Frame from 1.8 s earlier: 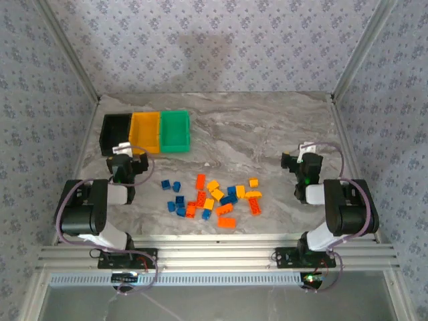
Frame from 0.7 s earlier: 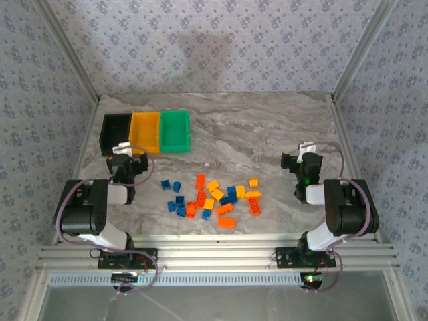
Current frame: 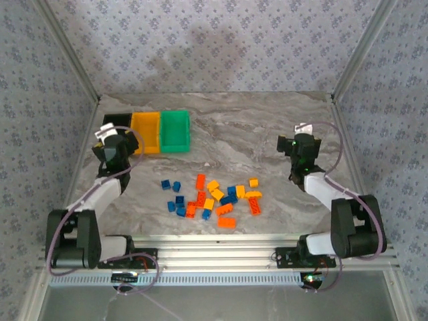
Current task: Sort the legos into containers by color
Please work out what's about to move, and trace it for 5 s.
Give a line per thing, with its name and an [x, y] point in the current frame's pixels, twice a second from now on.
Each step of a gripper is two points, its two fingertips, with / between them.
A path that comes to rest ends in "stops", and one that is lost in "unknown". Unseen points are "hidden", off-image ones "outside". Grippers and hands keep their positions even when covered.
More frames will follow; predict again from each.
black bin: [116, 134] [116, 134] [116, 134] [116, 134] [134, 137] [157, 141] [181, 145] [183, 146] stops
yellow bin: [144, 132] [144, 132] [144, 132] [144, 132] [164, 136] [187, 140] [211, 144] [213, 145] stops
green bin: [175, 131] [175, 131] [175, 131] [175, 131] [194, 135] [218, 139] [242, 143] [244, 145] stops
robot's left gripper: [102, 144]/[125, 133] [105, 157]/[119, 137] [127, 161]/[139, 143] [115, 157]/[127, 139] [118, 154]/[130, 136] [138, 153]/[153, 138] [145, 157]/[160, 144] [147, 159]/[163, 146] [149, 160]/[164, 147] [157, 170]/[174, 161] [153, 183]/[171, 175]
robot's right gripper: [285, 137]/[310, 139] [273, 137]/[294, 145] [204, 135]/[224, 137] [181, 131]/[196, 131] [195, 134]/[199, 135] [237, 144]/[240, 144] [254, 148]/[257, 148] [257, 149]/[260, 149] [253, 152]/[268, 154] [249, 172]/[269, 174] [248, 209]/[265, 208]

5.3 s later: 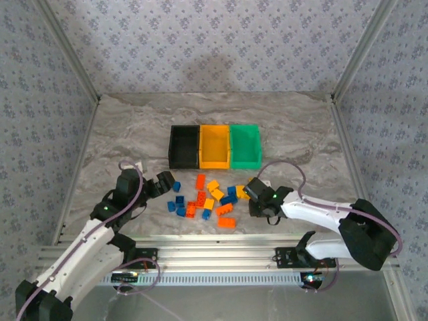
small blue lego brick: hidden hidden hidden hidden hidden [164, 187] hidden hidden hidden hidden [218, 150]
robot's left gripper: [152, 185]/[170, 176] [152, 186]/[171, 177] [148, 193]/[167, 183] [145, 195]/[164, 184] [154, 186]/[168, 178] [156, 184]/[167, 179] [156, 188]/[169, 182] [157, 191]/[164, 188] [160, 189]/[166, 186] [204, 146]/[211, 145] [212, 144]/[224, 143]
robot's right gripper: [254, 209]/[264, 208] [243, 190]/[250, 190] [241, 147]/[247, 148] [236, 140]/[250, 144] [237, 144]/[252, 146] [245, 149]/[259, 152] [250, 148]/[265, 152] [252, 150]/[267, 153] [256, 152]/[271, 157] [261, 161]/[275, 166] [264, 168]/[279, 174]

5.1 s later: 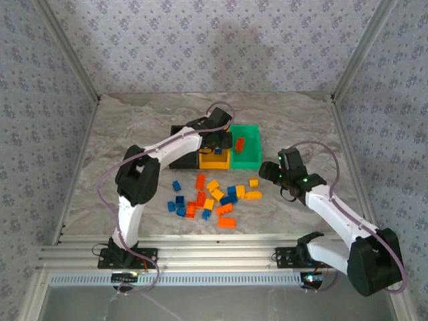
small yellow lego brick: [253, 183] hidden hidden hidden hidden [180, 152] [180, 151] [180, 151] [180, 151] hidden hidden
robot's left gripper: [212, 143]/[227, 142] [197, 152]/[220, 151] [166, 177]/[190, 174] [146, 185]/[171, 179] [135, 194]/[159, 186] [135, 196]/[158, 189] [143, 193]/[167, 188] [166, 186]/[183, 183] [171, 184]/[182, 182] [171, 188]/[176, 187] [191, 161]/[196, 161]
robot's right gripper: [264, 169]/[278, 175] [248, 180]/[264, 184] [248, 180]/[261, 182] [247, 173]/[254, 173] [188, 147]/[195, 146] [174, 145]/[186, 144] [187, 139]/[203, 138] [225, 162]/[242, 162] [235, 162]/[252, 163] [240, 162]/[257, 163] [247, 163]/[264, 166]

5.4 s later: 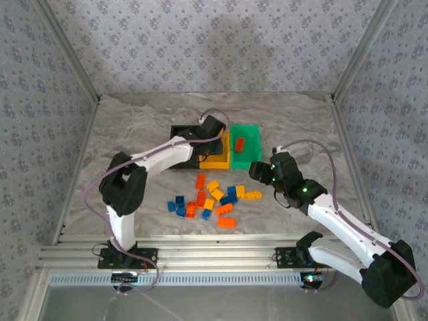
robot's left gripper: [212, 146]/[217, 146] [206, 144]/[224, 144] [183, 168]/[206, 168] [161, 182]/[183, 180] [157, 184]/[180, 181] [154, 185]/[177, 180] [154, 185]/[177, 181] [154, 185]/[177, 181] [155, 186]/[177, 182] [157, 192]/[176, 190] [168, 198]/[184, 198]
robot's right gripper: [253, 166]/[270, 170] [255, 168]/[272, 173] [247, 184]/[264, 187] [219, 222]/[236, 213] [220, 226]/[234, 214] [223, 229]/[233, 217] [225, 227]/[230, 221] [229, 201]/[235, 197] [245, 146]/[252, 147] [238, 138]/[252, 141] [239, 147]/[254, 150]

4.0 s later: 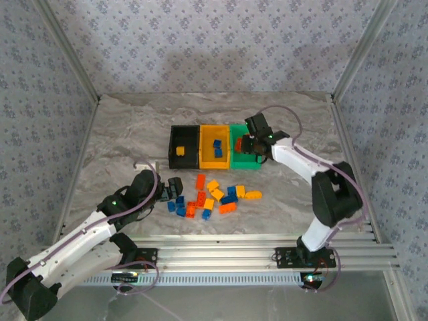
small blue lego brick: [180, 201] hidden hidden hidden hidden hidden hidden [213, 142] stops
robot's left gripper: [155, 186]/[177, 182] [157, 193]/[177, 190] [168, 198]/[184, 198] [175, 198]/[182, 198] [197, 158]/[204, 158] [210, 137]/[220, 138] [198, 142]/[219, 143] [159, 193]/[180, 191] [160, 208]/[177, 206] [160, 212]/[170, 210] [169, 195]/[176, 194]
robot's right gripper: [245, 146]/[252, 147] [238, 138]/[252, 141] [239, 148]/[254, 150] [246, 149]/[261, 152] [255, 161]/[270, 164] [259, 164]/[275, 168] [260, 164]/[276, 168] [261, 167]/[276, 172] stops

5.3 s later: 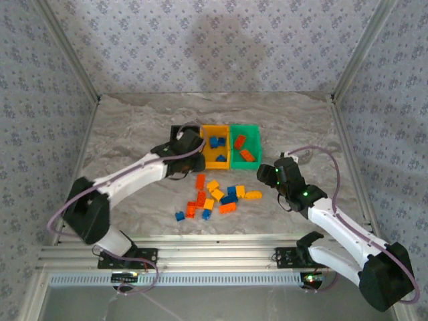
small blue lego brick: [179, 216] [179, 216] [179, 216] [179, 216] hidden hidden hidden hidden hidden hidden [207, 149]
robot's left gripper: [193, 164]/[200, 163] [207, 142]/[219, 143] [194, 159]/[215, 161] [173, 205]/[192, 207] [170, 215]/[184, 215] [169, 217]/[179, 217] [169, 215]/[176, 215] [192, 176]/[199, 177] [211, 147]/[220, 148] [205, 142]/[228, 143] [185, 175]/[208, 175]
robot's right gripper: [263, 169]/[278, 174] [264, 170]/[280, 176] [264, 170]/[280, 176] [264, 172]/[279, 178] [264, 172]/[279, 178] [264, 172]/[280, 177] [265, 172]/[280, 178] [265, 172]/[280, 178] [266, 173]/[281, 179] [261, 178]/[277, 183] [239, 183]/[256, 183]

